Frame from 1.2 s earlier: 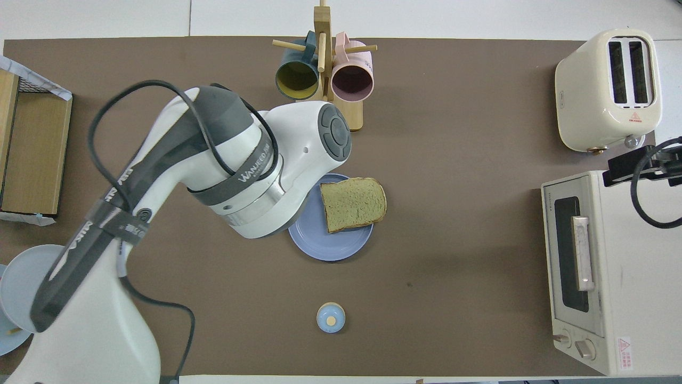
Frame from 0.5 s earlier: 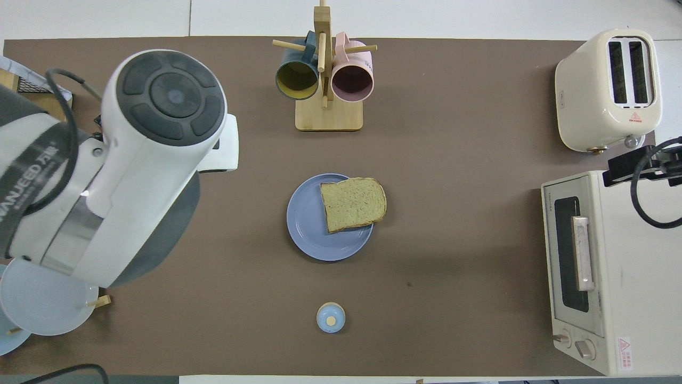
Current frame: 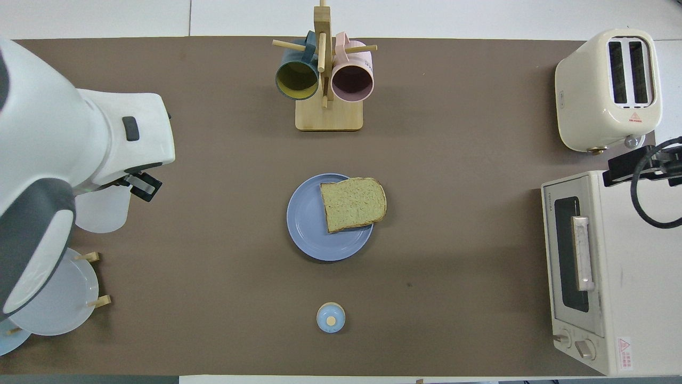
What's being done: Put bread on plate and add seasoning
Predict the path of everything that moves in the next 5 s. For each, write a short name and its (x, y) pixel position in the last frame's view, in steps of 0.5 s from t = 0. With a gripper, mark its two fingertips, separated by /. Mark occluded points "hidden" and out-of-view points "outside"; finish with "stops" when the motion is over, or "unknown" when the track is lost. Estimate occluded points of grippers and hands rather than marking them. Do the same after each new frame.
translucent squeeze bottle with blue cap: (106, 176) (97, 150) (112, 121) (136, 109) (163, 115) (185, 122) (194, 125) (198, 128) (201, 131) stops
robot's left gripper: (131, 175)/(109, 163) (113, 151)/(90, 143) (129, 118)/(108, 115) (150, 106)/(131, 104) (175, 108)/(158, 107) (196, 117)/(181, 115) (202, 117)/(187, 115) (204, 120)/(190, 118) (208, 124)/(194, 122) (219, 131)/(181, 125) (220, 139)/(182, 134)

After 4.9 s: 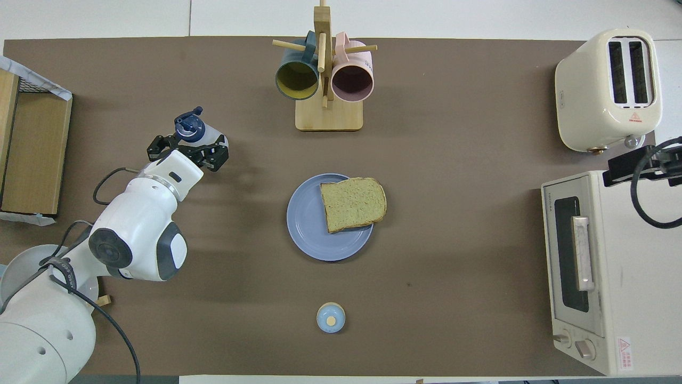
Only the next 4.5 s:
robot's left gripper: (219, 136)/(181, 130) (219, 146)/(181, 141) (212, 162)/(173, 155) (187, 169)/(144, 162) (163, 173)/(113, 165) (103, 191)/(44, 185) (71, 208)/(8, 203) (88, 204)/(29, 199) (76, 195)/(14, 189) (74, 187)/(13, 183)

